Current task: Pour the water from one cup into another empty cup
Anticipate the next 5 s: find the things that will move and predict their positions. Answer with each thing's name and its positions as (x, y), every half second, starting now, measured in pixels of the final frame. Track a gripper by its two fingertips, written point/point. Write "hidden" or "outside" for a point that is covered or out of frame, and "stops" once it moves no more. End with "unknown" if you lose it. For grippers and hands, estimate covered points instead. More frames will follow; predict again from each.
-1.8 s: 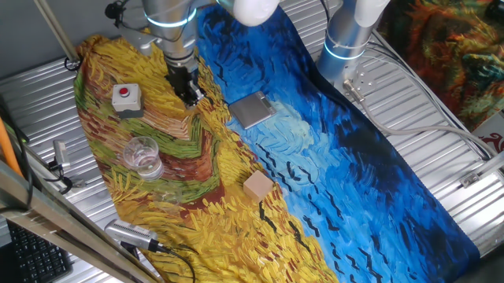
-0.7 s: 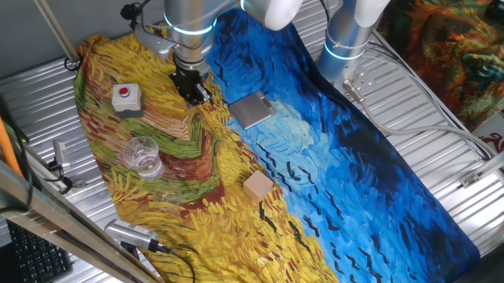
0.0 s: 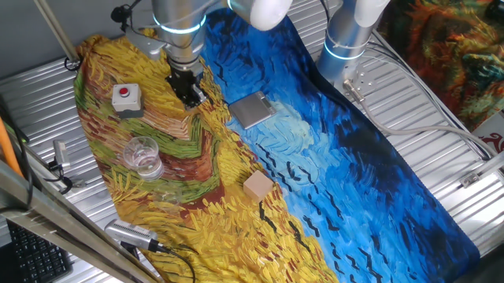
gripper: (188, 110)/(188, 110) (178, 122)/(178, 122) (170, 123)/(170, 123) (156, 125)/(156, 125) (146, 128)/(146, 128) (139, 132)/(139, 132) (137, 133)/(137, 133) (134, 135)/(134, 135) (132, 137)/(132, 137) stops

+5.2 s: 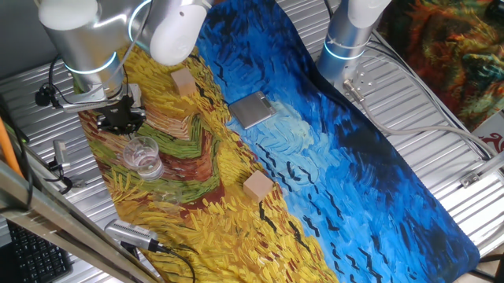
gripper: (131, 138)/(131, 138) (133, 138)/(130, 139) (138, 137)/(125, 140) (140, 135)/(126, 139) (138, 136)/(132, 138) (139, 138)/(132, 140) (142, 140)/(135, 142) stops

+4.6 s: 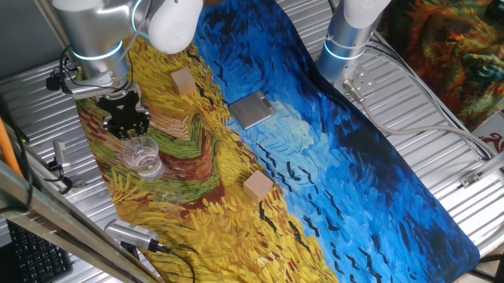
gripper: (140, 143)/(134, 145) (141, 143)/(134, 145) (142, 143)/(135, 145) (145, 143)/(132, 147) (147, 145)/(133, 148) (148, 145)/(134, 149) (148, 146)/(135, 149) stops

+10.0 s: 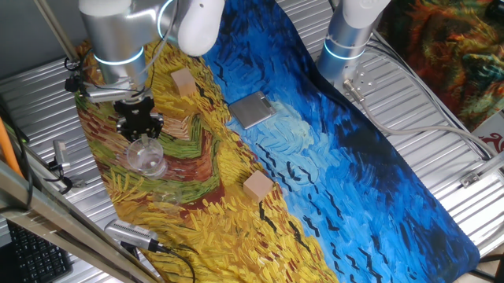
clear plastic cup with water: (146, 158) (148, 158) (149, 158) (151, 159) (153, 159) (155, 159) (156, 160) (157, 160) stops
gripper: (151, 147)/(146, 148) (152, 147)/(147, 148) (154, 146)/(149, 147) (156, 146)/(150, 147) (158, 145)/(152, 146) (161, 144)/(156, 144) stops

